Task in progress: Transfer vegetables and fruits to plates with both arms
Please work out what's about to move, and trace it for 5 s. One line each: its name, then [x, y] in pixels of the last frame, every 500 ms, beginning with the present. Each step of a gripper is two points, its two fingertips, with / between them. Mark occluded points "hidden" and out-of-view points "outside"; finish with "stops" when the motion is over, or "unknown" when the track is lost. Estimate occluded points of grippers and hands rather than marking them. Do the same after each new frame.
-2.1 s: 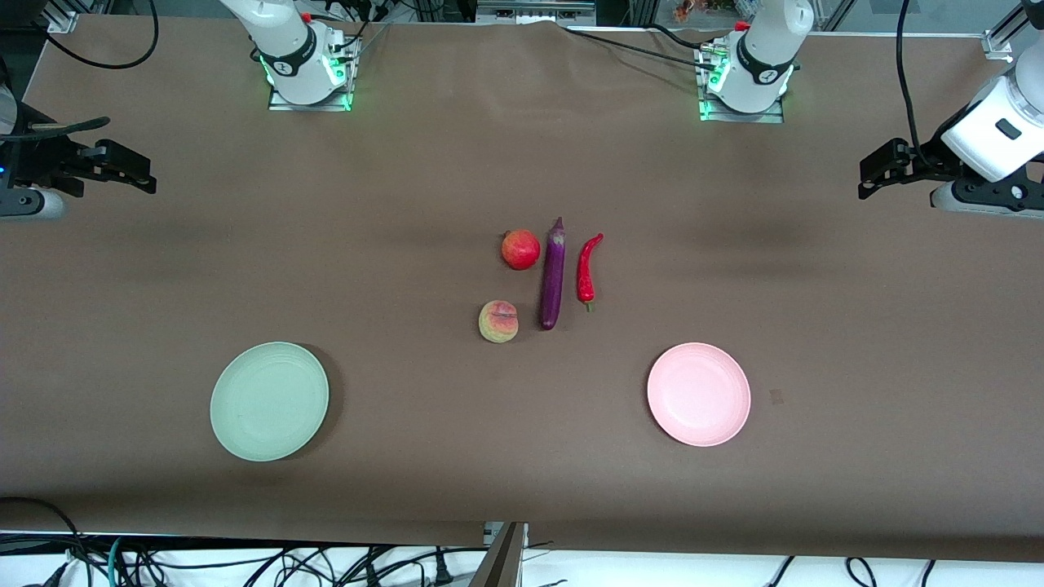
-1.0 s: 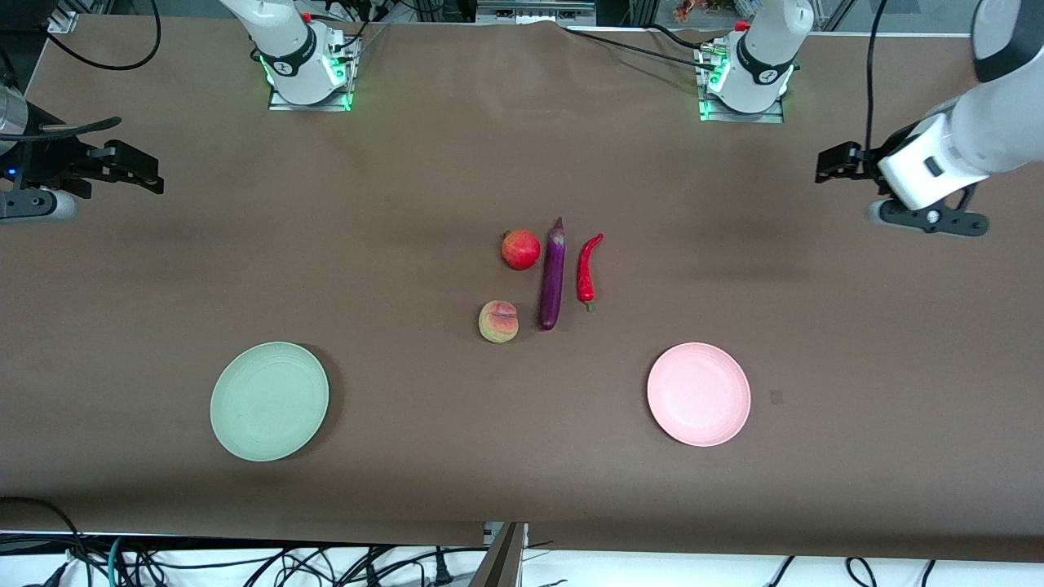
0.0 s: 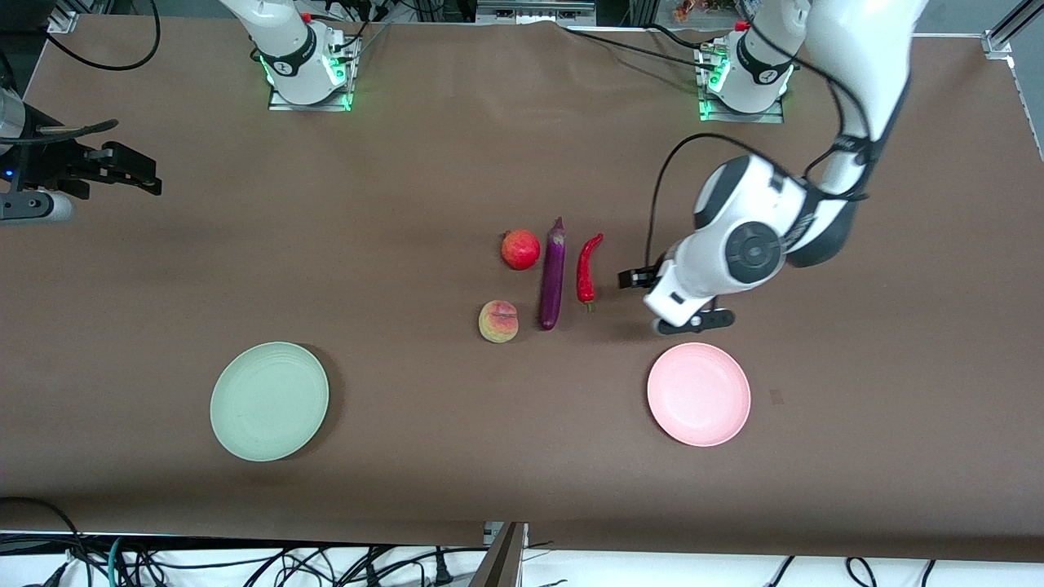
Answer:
red chili pepper: [587, 271] [587, 271] [587, 271] hidden hidden hidden hidden hidden hidden [673, 385] [672, 386]
robot's left gripper: [628, 282]/[673, 276] [579, 285]/[621, 281] [567, 283]/[609, 279] [581, 280]/[597, 279] [631, 294]/[644, 294] [713, 342]/[727, 343] [694, 392]/[707, 394] [663, 389]/[676, 392] [672, 392]/[693, 396] [673, 394]/[717, 402] [676, 396]/[723, 403]
robot's right gripper: [90, 193]/[156, 190] [89, 194]/[155, 191] [132, 223]/[192, 218] [243, 283]/[296, 274] [408, 289]/[456, 289] [476, 263]/[520, 264] [498, 257]/[540, 258] [503, 259]/[535, 260] [473, 289]/[480, 289] [475, 281]/[491, 281] [487, 267]/[530, 265]

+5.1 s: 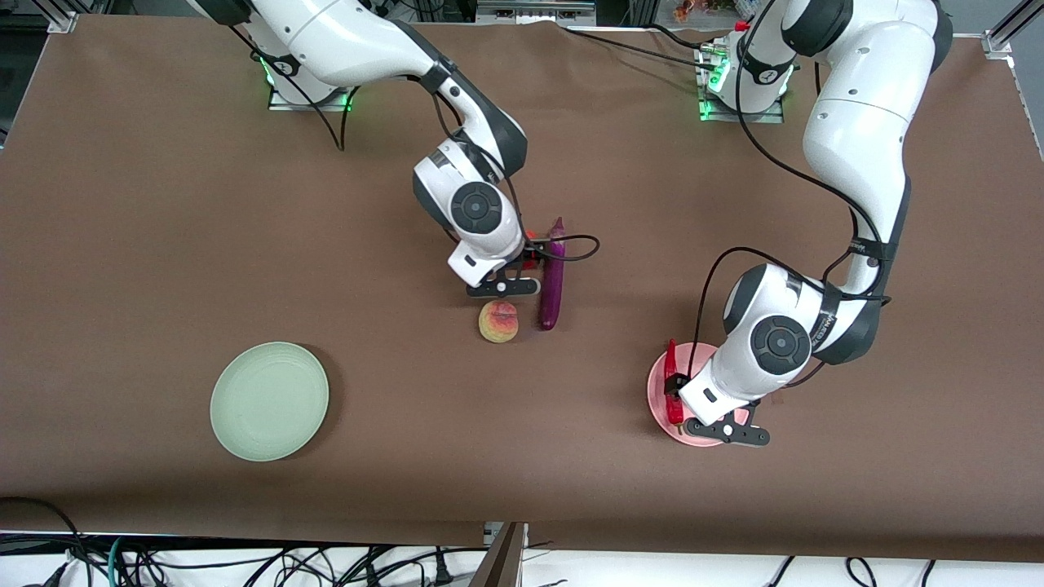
red pomegranate: [522, 249] [522, 249] [521, 251] [495, 276] [357, 328] [227, 375] [231, 386] [232, 404] [232, 413] stops
purple eggplant: [553, 276] [553, 276] [553, 276] [553, 276] [553, 276] [553, 276] [553, 276] [556, 279] [637, 316] [707, 355] [722, 386]
robot's left gripper: [676, 396]/[723, 403] [679, 397]/[726, 403] [682, 394]/[729, 401] [684, 394]/[731, 400] [669, 377]/[716, 385] [603, 307]/[649, 319] [540, 258]/[580, 271] [554, 268]/[572, 274] [605, 293]/[622, 297] [719, 345]/[737, 348] [707, 370]/[724, 373]
robot's right gripper: [491, 263]/[534, 260] [499, 254]/[540, 251] [502, 255]/[537, 252] [477, 274]/[514, 273] [335, 340]/[376, 338] [206, 377]/[246, 370] [210, 392]/[249, 382] [202, 409]/[247, 398] [218, 412]/[267, 398] [343, 373]/[388, 369] [450, 331]/[494, 333]

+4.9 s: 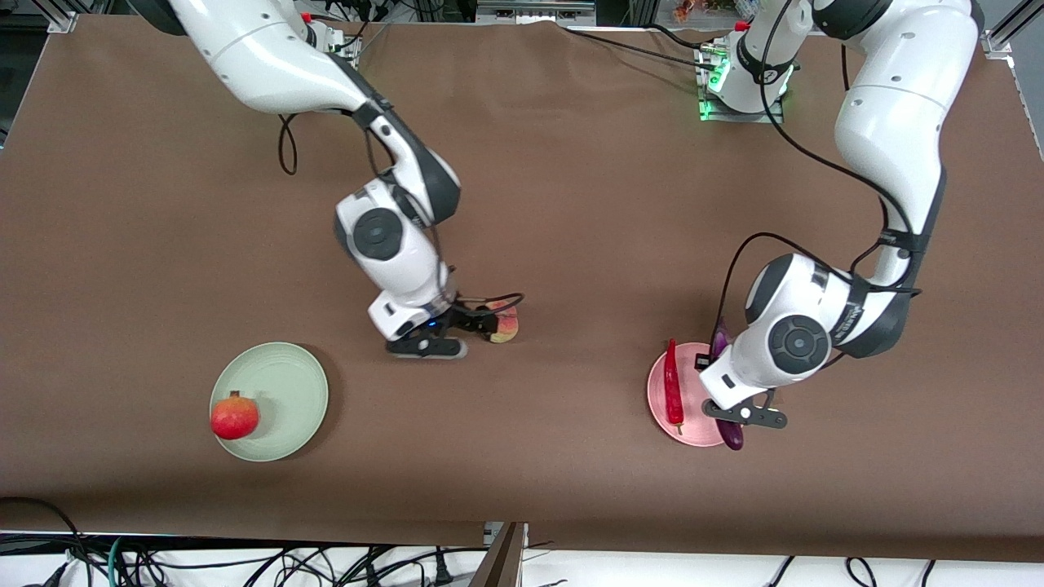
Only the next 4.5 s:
yellow-pink peach: [498, 321] [498, 321] [498, 324] [471, 341] [377, 379] [285, 402] [287, 395] [289, 388] [287, 393] [302, 393]
purple eggplant: [724, 386] [712, 383] [700, 380] stops
robot's left gripper: [712, 372]/[729, 375] [700, 367]/[723, 371] [699, 371]/[745, 378] [728, 362]/[780, 368] [775, 306]/[835, 307] [835, 226]/[900, 230] [852, 190]/[918, 190] [846, 196]/[911, 197] stops
robot's right gripper: [440, 336]/[485, 337] [471, 321]/[514, 323] [477, 322]/[519, 324] [469, 334]/[505, 336] [341, 385]/[384, 383] [249, 405]/[292, 396] [257, 409]/[300, 398] [205, 381]/[260, 369] [142, 295]/[207, 282] [100, 227]/[170, 214]

